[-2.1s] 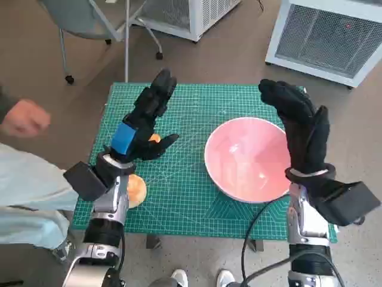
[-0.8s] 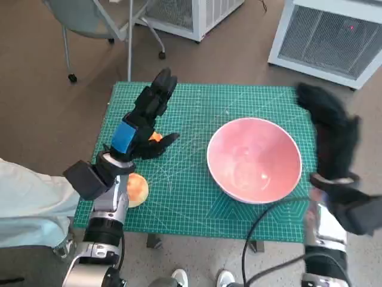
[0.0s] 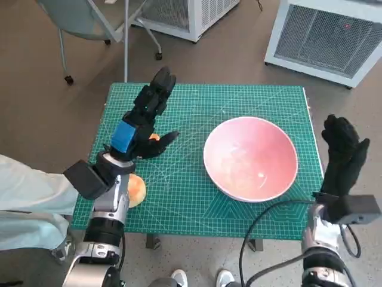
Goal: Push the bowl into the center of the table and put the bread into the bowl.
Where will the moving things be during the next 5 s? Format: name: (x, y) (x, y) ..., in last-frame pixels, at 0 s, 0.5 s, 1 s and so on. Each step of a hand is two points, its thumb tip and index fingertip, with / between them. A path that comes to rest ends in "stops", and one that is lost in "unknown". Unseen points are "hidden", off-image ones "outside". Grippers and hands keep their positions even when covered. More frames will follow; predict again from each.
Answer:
pink bowl: (251, 160) (251, 160) (248, 157) (236, 150) (226, 146) (222, 146) stops
left robot hand: (178, 133)/(173, 77) (178, 133)/(173, 77) (174, 133)/(169, 77) (170, 134)/(164, 78) (167, 135)/(160, 78) (166, 136)/(158, 80) (166, 135)/(157, 80) (167, 135)/(159, 79) (169, 134)/(163, 78) (170, 136)/(165, 78) (161, 138)/(158, 77)
right robot hand: (367, 140)/(331, 117) (340, 138)/(313, 123) (330, 129)/(304, 118) (317, 116)/(291, 107) (306, 107)/(280, 99) (304, 103)/(278, 95) (315, 94)/(287, 83) (325, 99)/(287, 78) (332, 112)/(281, 79) (332, 118)/(276, 83) (332, 116)/(276, 82)

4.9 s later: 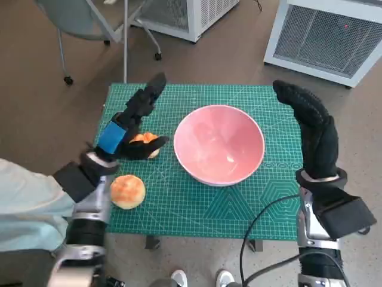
long ridged bread: (140, 145) (140, 145) (140, 145) (140, 145) (140, 145) (137, 146) (132, 147) (148, 133) (170, 115) (195, 112) (218, 131)
left robot hand: (168, 139)/(164, 77) (135, 133)/(138, 76) (139, 146)/(150, 94) (135, 155)/(153, 112) (141, 160)/(158, 126) (142, 159)/(157, 133) (137, 157)/(151, 133) (150, 145)/(169, 118) (168, 130)/(194, 100) (190, 128)/(221, 98) (211, 146)/(244, 119)
right robot hand: (331, 117)/(276, 83) (333, 112)/(275, 81) (333, 112)/(272, 82) (339, 112)/(276, 84) (339, 110)/(276, 83) (340, 110)/(277, 82) (339, 110)/(276, 82) (337, 111)/(274, 83) (336, 112)/(272, 84) (337, 114)/(272, 86) (339, 120)/(274, 90)

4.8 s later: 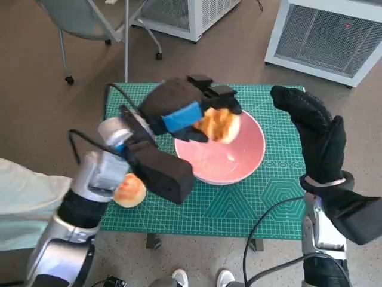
long ridged bread: (214, 124) (224, 142) (225, 144) (226, 147) stops
left robot hand: (207, 139)/(240, 111) (217, 155)/(249, 131) (198, 158)/(232, 124) (180, 161)/(214, 117) (161, 164)/(196, 110) (145, 179)/(178, 126) (128, 194)/(160, 142) (117, 209)/(147, 157) (122, 215)/(153, 170) (124, 211)/(154, 177) (123, 203)/(149, 184)
right robot hand: (339, 117)/(273, 88) (340, 123)/(275, 93) (339, 123)/(275, 93) (339, 124)/(275, 93) (338, 124)/(275, 93) (334, 121)/(272, 92) (331, 118)/(270, 90) (328, 116)/(267, 89) (329, 116)/(267, 89) (331, 116)/(268, 89) (332, 117)/(269, 90)

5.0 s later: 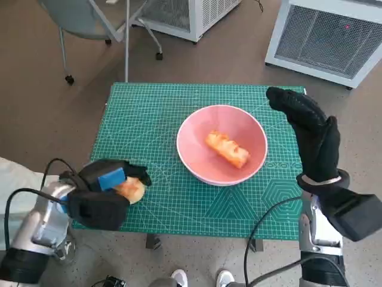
round bread bun: (127, 188) (127, 153) (164, 129) (192, 138) (220, 146) (218, 156) (212, 164) (207, 159) (210, 160) stops
left robot hand: (123, 203)/(149, 184) (130, 169)/(146, 146) (168, 146)/(184, 122) (193, 154)/(214, 135) (218, 162)/(244, 147) (215, 164)/(249, 136) (215, 161)/(252, 119) (209, 151)/(237, 98) (201, 131)/(210, 70) (192, 117)/(188, 49) (185, 122)/(185, 55)
right robot hand: (332, 117)/(269, 90) (334, 118)/(270, 90) (330, 118)/(268, 91) (335, 122)/(272, 92) (341, 126)/(277, 94) (344, 126)/(280, 95) (345, 124)/(281, 93) (347, 118)/(281, 86) (350, 106)/(280, 73) (350, 96)/(278, 63) (343, 92)/(274, 60)

